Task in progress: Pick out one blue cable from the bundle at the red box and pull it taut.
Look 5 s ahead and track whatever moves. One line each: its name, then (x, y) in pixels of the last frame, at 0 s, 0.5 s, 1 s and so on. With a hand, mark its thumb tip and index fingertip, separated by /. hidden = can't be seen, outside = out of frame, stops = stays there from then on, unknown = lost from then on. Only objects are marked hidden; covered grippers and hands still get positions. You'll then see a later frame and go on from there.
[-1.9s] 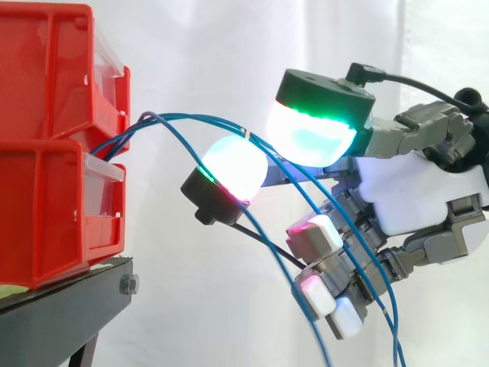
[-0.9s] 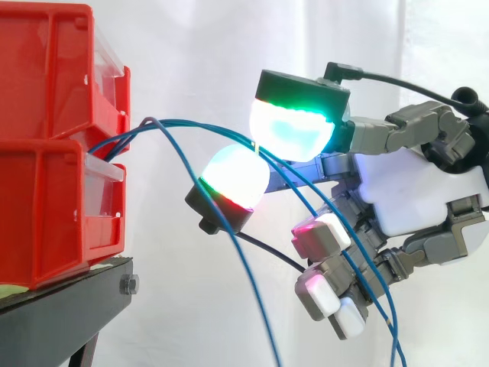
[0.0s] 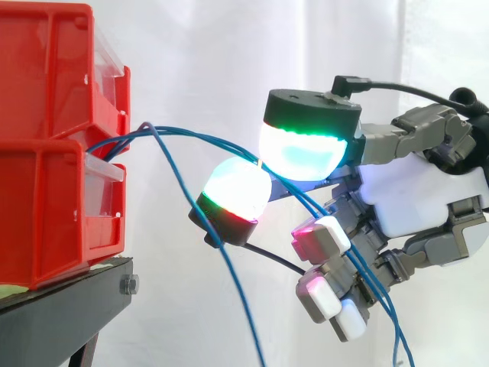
blue cable: (286, 183) (293, 180) (303, 166) (314, 151) (316, 147) (316, 148) (315, 153) (299, 169) (287, 170) (287, 172) (294, 177)
blue cable with yellow tag: (278, 177) (264, 173) (268, 170) (272, 167) (257, 159) (257, 158) (275, 166) (302, 173) (296, 174) (292, 175) (295, 180)
blue cable: (192, 202) (177, 205) (176, 202) (175, 199) (161, 200) (157, 199) (166, 196) (179, 195) (181, 196) (174, 195) (176, 199)
five-fingered robot hand: (271, 167)/(256, 166) (277, 180)/(256, 164) (287, 176)/(266, 155) (297, 172)/(277, 145) (293, 179)/(273, 139) (289, 176)/(271, 137) (283, 164)/(271, 138) (276, 140)/(266, 151) (269, 147)/(265, 156) (263, 145)/(263, 157) (265, 152)/(265, 161)

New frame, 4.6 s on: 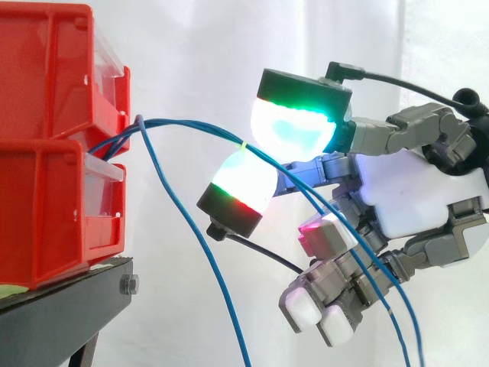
blue cable: (287, 173) (296, 178) (309, 183) (314, 190) (307, 196) (298, 201) (293, 203) (300, 198) (309, 196) (312, 201) (314, 203)
blue cable with yellow tag: (292, 176) (296, 181) (284, 179) (277, 192) (271, 198) (266, 202) (263, 205) (262, 202) (262, 204) (257, 208) (257, 209)
blue cable: (172, 195) (177, 200) (176, 200) (164, 203) (165, 206) (170, 208) (172, 209) (168, 208) (154, 208) (145, 210) (142, 211)
five-fingered robot hand: (262, 144)/(262, 158) (266, 155)/(266, 162) (264, 142)/(267, 163) (278, 152)/(269, 168) (282, 168)/(273, 177) (284, 187)/(276, 188) (285, 195)/(279, 194) (275, 182)/(281, 195) (263, 164)/(283, 194) (266, 173)/(282, 195) (269, 177)/(283, 195)

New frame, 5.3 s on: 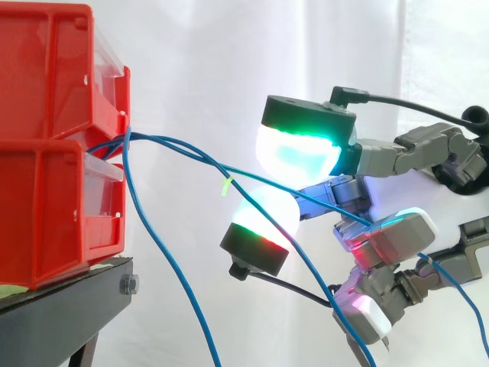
blue cable: (317, 202) (317, 201) (303, 202) (298, 182) (296, 173) (294, 160) (293, 134) (293, 108) (293, 97) stops
blue cable with yellow tag: (261, 209) (259, 209) (255, 209) (268, 199) (284, 191) (292, 171) (299, 141) (306, 110) (310, 99) stops
blue cable: (140, 211) (141, 211) (143, 211) (149, 207) (195, 202) (221, 196) (217, 188) (213, 180) (210, 177) stops
five-fingered robot hand: (267, 171)/(283, 193) (274, 173)/(283, 193) (278, 184)/(282, 195) (292, 174)/(295, 182) (343, 177)/(345, 185) (364, 171)/(364, 178) (350, 146)/(350, 152) (336, 122)/(335, 126) (330, 112)/(329, 115) stops

